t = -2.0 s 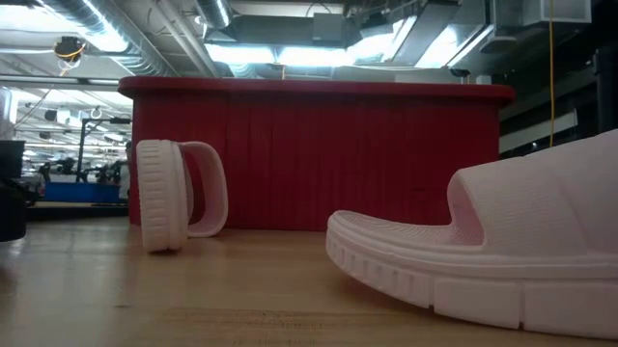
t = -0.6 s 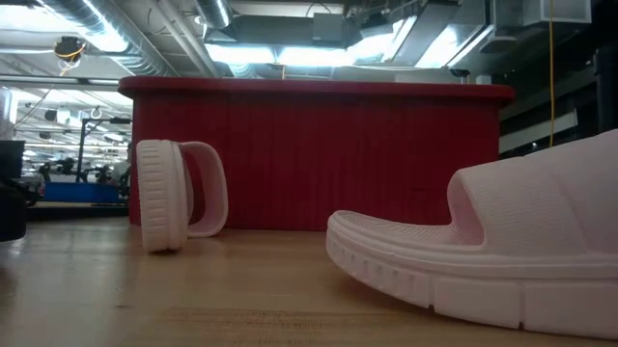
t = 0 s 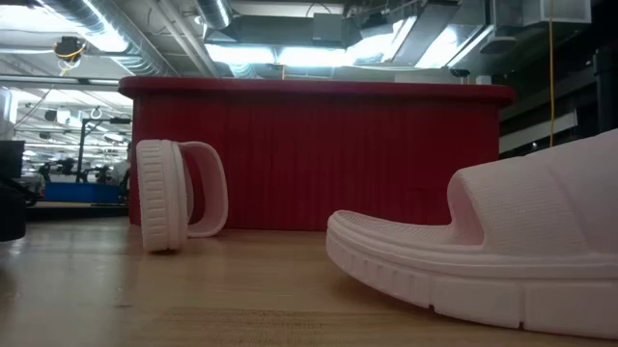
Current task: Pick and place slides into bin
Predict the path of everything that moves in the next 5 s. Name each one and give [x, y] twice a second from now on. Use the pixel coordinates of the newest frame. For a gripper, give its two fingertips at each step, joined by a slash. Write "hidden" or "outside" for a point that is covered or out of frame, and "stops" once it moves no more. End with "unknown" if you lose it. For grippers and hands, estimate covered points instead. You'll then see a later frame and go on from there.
black slide sandal: [8, 212] hidden hidden hidden [22, 132] [90, 68] [187, 24] [252, 6] [248, 9] [260, 9] [295, 4]

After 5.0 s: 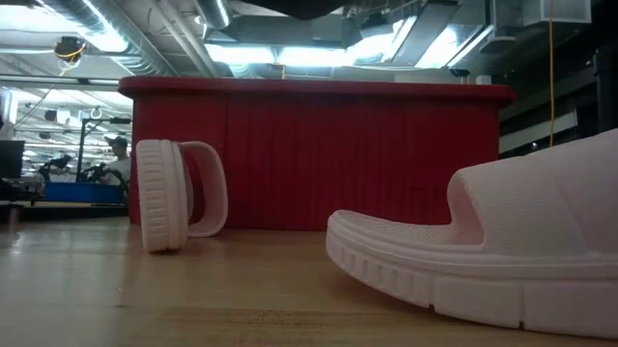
black slide sandal: [295, 4] [297, 3] [309, 4] [314, 6] [312, 4] [310, 5] [312, 11] [314, 19] [329, 60] [333, 111] hidden
right gripper: outside outside outside outside outside outside outside outside [323, 50]/[333, 56] [326, 94]/[336, 99] [354, 133]/[364, 136]

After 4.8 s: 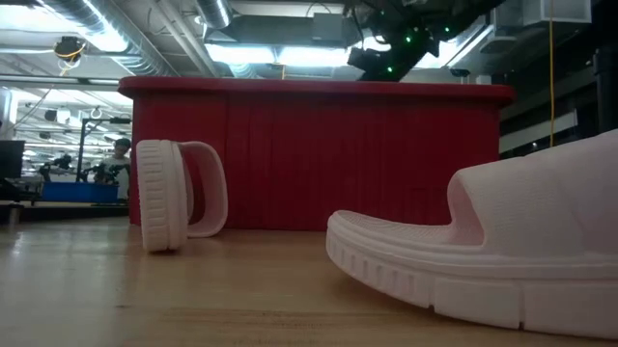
right gripper: [343, 123]/[352, 127] [372, 147]/[381, 149] [384, 161]/[394, 163] [374, 163]/[383, 165] [365, 166]/[374, 168] [363, 171]/[373, 173] [362, 175]/[371, 177] [360, 179]/[370, 181] [358, 182]/[369, 183] [357, 183]/[369, 185] [354, 185]/[373, 187]

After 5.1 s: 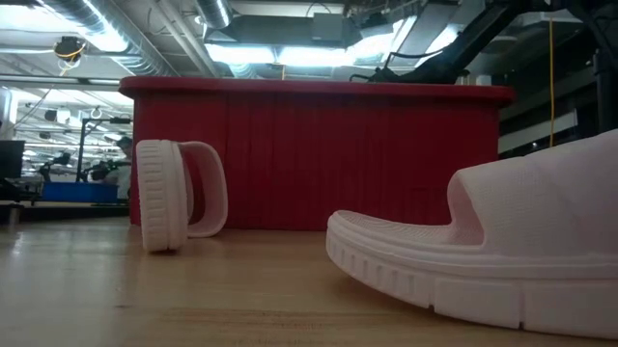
right gripper: [353, 185]/[375, 188] [346, 187]/[382, 191] [344, 186]/[381, 190] [341, 182]/[378, 185] [337, 149]/[366, 153] [330, 107]/[347, 109] [318, 61]/[325, 62] [311, 25]/[318, 27] outside outside outside

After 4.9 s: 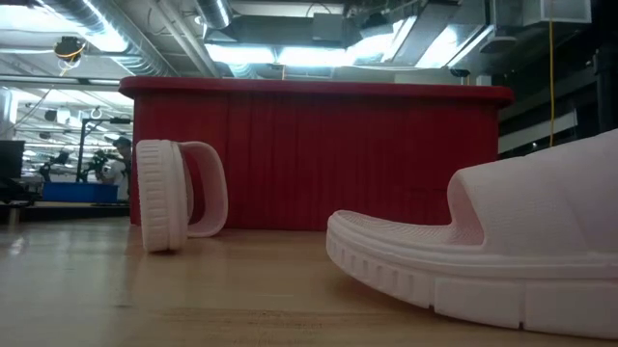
pink slide sandal: [526, 241] [526, 241] [526, 241] [526, 241] [526, 241] [526, 241] [526, 241] [525, 240] [517, 234] [510, 231] [498, 208]
right gripper: outside outside outside outside outside outside outside [571, 199]/[616, 208] [549, 205]/[614, 212] [524, 206]/[610, 212] [502, 204]/[608, 210]

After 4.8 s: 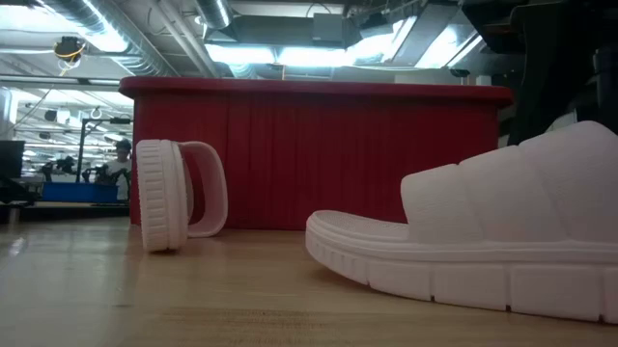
pink slide sandal: [504, 231] [489, 174] [474, 116] [459, 58] [382, 11] hidden hidden hidden hidden hidden hidden

